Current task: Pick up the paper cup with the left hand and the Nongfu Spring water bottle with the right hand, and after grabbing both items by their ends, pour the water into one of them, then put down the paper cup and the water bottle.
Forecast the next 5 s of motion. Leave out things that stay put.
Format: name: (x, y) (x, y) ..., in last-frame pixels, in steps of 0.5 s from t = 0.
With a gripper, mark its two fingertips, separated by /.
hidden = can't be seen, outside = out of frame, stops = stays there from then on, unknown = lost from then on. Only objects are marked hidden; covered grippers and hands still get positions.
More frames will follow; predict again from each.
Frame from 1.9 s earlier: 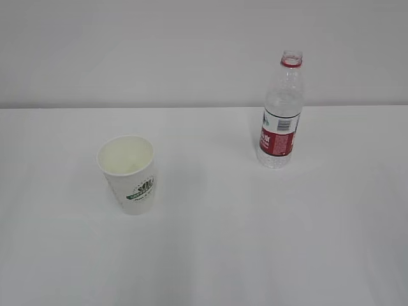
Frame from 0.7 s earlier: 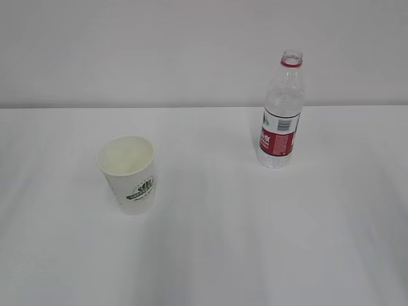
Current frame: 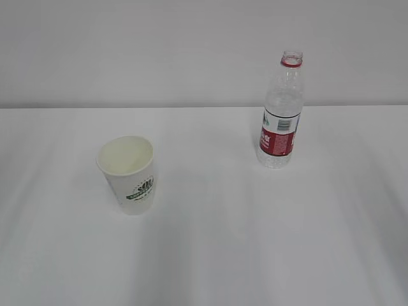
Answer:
robot's left gripper: outside outside outside outside/(4, 51) outside/(23, 93) (24, 124)/(53, 133) (19, 153)/(48, 166) (36, 196)/(61, 214) (59, 225)/(80, 248) (46, 217)/(79, 242) (51, 203)/(84, 224)
robot's right gripper: outside outside outside (399, 66)/outside (384, 91)/outside (362, 113)/(396, 101) (356, 150)/(389, 138) (338, 168)/(368, 151) (334, 170)/(364, 152) (331, 171)/(365, 152) (324, 176)/(357, 158)

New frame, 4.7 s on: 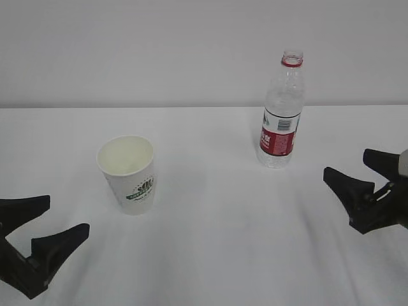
robot's right gripper: (328, 179)/(362, 161) (319, 169)/(351, 152) (303, 159)/(332, 143) (293, 156)/(319, 141) (284, 151)/(309, 136) (278, 136)/(302, 121) (273, 132)/(295, 116) (259, 139)/(281, 124) (254, 127)/(276, 114) (255, 129)/(274, 116) (254, 131)/(270, 118)

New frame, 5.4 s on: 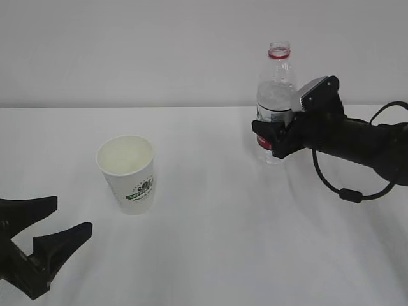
clear water bottle with red label: (275, 105) (291, 65) (304, 36) (305, 70) (316, 99) (328, 98) (333, 97) stops
robot's left gripper: (58, 206)/(86, 228) (57, 206)/(86, 227) (58, 206)/(86, 228) (63, 209)/(90, 233) (64, 210)/(91, 234) (65, 214)/(92, 237) (76, 225)/(105, 251) (85, 202)/(115, 223) (92, 203)/(121, 221) (100, 191)/(128, 208) (109, 178)/(137, 196)
robot's right gripper: (255, 129)/(271, 114) (264, 96)/(283, 79) (274, 72)/(294, 51) (275, 112)/(293, 89) (282, 141)/(300, 118) (293, 141)/(314, 117) stops

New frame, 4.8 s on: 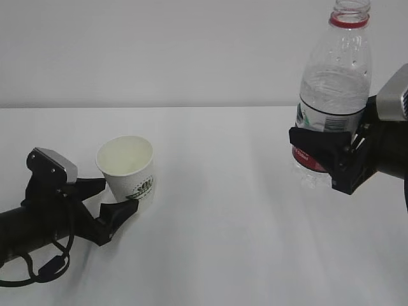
white paper cup with green logo: (127, 173) (131, 170) (134, 167) (136, 165) (135, 165) (134, 166) (133, 166) (132, 166) (131, 166) (133, 166) (135, 167)
robot's left gripper: (105, 186)/(133, 203) (111, 177)/(138, 195) (113, 170)/(141, 188) (119, 163)/(146, 182) (119, 166)/(145, 185) (118, 169)/(143, 190) (119, 167)/(143, 189) (117, 161)/(142, 181) (116, 170)/(139, 187) (96, 206)/(121, 222) (72, 188)/(97, 199)

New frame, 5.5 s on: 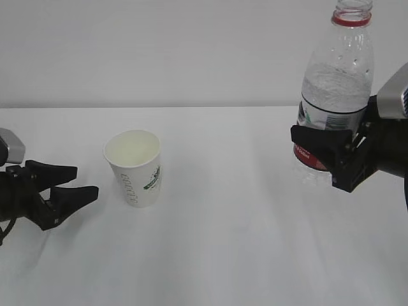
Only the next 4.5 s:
white paper cup with green logo: (135, 167) (135, 167) (135, 167) (135, 167) (137, 167) (141, 166) (150, 164) (159, 165) (158, 164) (154, 153)
robot's left gripper: (75, 176)/(92, 191) (83, 171)/(90, 180) (87, 159)/(94, 168) (85, 158)/(100, 181) (101, 163)/(112, 187) (128, 174)/(138, 200) (141, 169)/(152, 194) (158, 170)/(169, 195) (159, 173)/(168, 194) (154, 160)/(162, 182)

